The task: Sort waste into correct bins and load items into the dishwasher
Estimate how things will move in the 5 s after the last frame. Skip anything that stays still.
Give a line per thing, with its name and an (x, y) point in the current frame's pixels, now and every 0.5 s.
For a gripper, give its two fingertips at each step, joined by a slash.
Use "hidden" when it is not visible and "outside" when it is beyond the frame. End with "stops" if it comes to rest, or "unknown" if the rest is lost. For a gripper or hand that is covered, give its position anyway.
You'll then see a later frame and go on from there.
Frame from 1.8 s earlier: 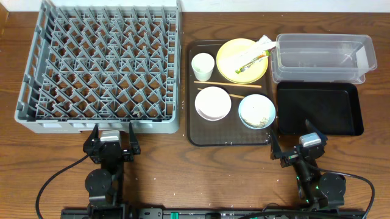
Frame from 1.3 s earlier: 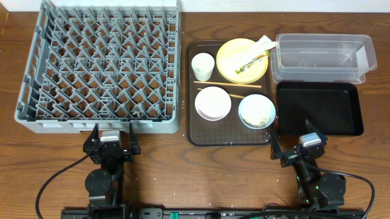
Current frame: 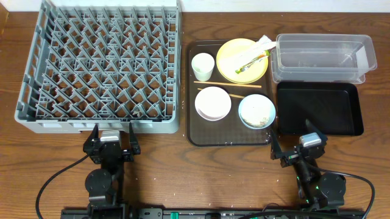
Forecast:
right gripper: (272, 133)/(307, 121) (278, 112)/(317, 99) (284, 92)/(327, 76) (274, 68)/(292, 49) (252, 52)/(243, 35) (241, 56)/(229, 43) (239, 65)/(226, 55) (236, 72)/(226, 66) (234, 71)/(229, 67) (235, 70)/(230, 66) (236, 69)/(231, 65)

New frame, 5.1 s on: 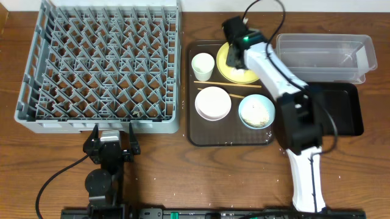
white paper napkin: (243, 50) (297, 34) (336, 36) (318, 56) (316, 60) stops
light blue bowl: (257, 111) (257, 111) (257, 111) (257, 111) (257, 111) (257, 111) (257, 111) (258, 111) (262, 111) (285, 103) (309, 96)
leftover rice: (257, 113) (257, 113) (257, 113) (257, 113) (257, 113) (257, 113) (257, 113) (258, 112) (262, 112) (286, 105) (309, 103)
right gripper: (236, 68)/(231, 64) (285, 48)/(281, 43) (314, 48)/(311, 43) (320, 63)/(306, 33) (302, 58)/(286, 40) (255, 92)/(241, 89) (245, 113)/(234, 116) (246, 120)/(239, 124) (250, 119)/(245, 124) (276, 106)/(270, 107) (303, 95)/(304, 101)

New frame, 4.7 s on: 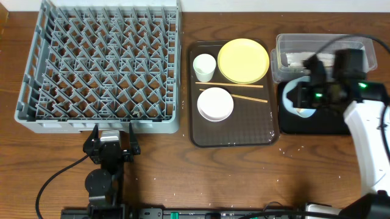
light blue bowl: (300, 97) (313, 96) (330, 102) (329, 96) (325, 96) (325, 96) (323, 90) (328, 92) (327, 94) (321, 92) (294, 81)
leftover rice: (301, 100) (313, 104) (326, 122) (326, 121) (324, 121) (324, 121) (323, 119) stops
right gripper: (292, 96)/(287, 96) (308, 94)/(313, 104) (329, 100)/(332, 108) (327, 96)/(330, 104) (321, 97)/(326, 104) (322, 96)/(326, 104) (323, 93)/(326, 100) (332, 92)/(333, 100) (332, 90)/(333, 100) (326, 88)/(328, 98) (298, 81)/(300, 88)

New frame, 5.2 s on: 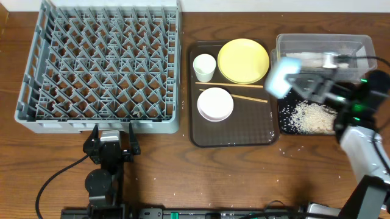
light blue bowl: (283, 77) (242, 85) (251, 99) (256, 115) (257, 120) stops
right gripper: (286, 78)/(289, 85) (241, 81)/(245, 88) (237, 100)/(241, 104) (243, 120)/(236, 125) (245, 125)/(236, 128) (240, 106)/(227, 109) (236, 99)/(222, 100) (236, 99)/(222, 100) (236, 99)/(222, 100) (233, 94)/(221, 97) (227, 82)/(220, 90)

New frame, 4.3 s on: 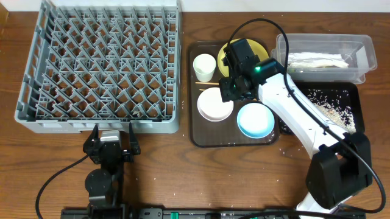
white cup: (204, 68) (204, 68) (204, 68) (204, 68) (204, 68) (204, 68) (205, 68) (207, 67) (206, 69) (191, 86) (178, 98)
left gripper: (96, 124)/(130, 123) (96, 124)/(130, 123) (96, 124)/(130, 123) (96, 124)/(130, 123) (96, 124)/(130, 123) (97, 126)/(130, 123) (117, 120)/(140, 122) (151, 108)/(157, 119) (177, 99)/(171, 117) (177, 99)/(171, 116) (177, 93)/(172, 111)
right gripper: (236, 99)/(222, 100) (230, 87)/(220, 93) (223, 75)/(219, 85) (216, 65)/(216, 77) (207, 61)/(210, 72) (207, 63)/(209, 74) (211, 63)/(211, 74) (216, 62)/(216, 72) (218, 64)/(217, 73) (205, 76)/(206, 86) (191, 85)/(192, 96)

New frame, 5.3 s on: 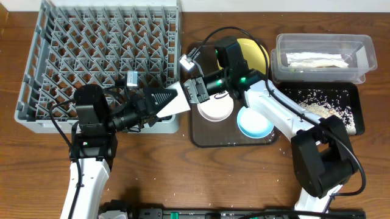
white cup: (172, 101) (174, 100) (175, 97) (171, 96) (146, 84) (155, 102) (157, 108) (158, 110) (158, 110) hidden hidden
left gripper: (177, 92)/(172, 109) (177, 96)/(172, 109) (177, 94)/(173, 106) (174, 92)/(170, 106) (152, 84)/(148, 95) (166, 98)/(146, 102) (169, 104)/(145, 106) (174, 97)/(140, 100) (213, 103)/(201, 99) (217, 106)/(204, 101) (211, 109)/(203, 105)
right gripper: (184, 87)/(186, 98) (185, 83)/(192, 102) (184, 77)/(192, 91) (204, 71)/(216, 75) (220, 67)/(229, 79) (223, 73)/(232, 86) (224, 75)/(232, 88) (224, 75)/(232, 88) (288, 68)/(291, 86) (310, 77)/(307, 98) (313, 79)/(309, 100)

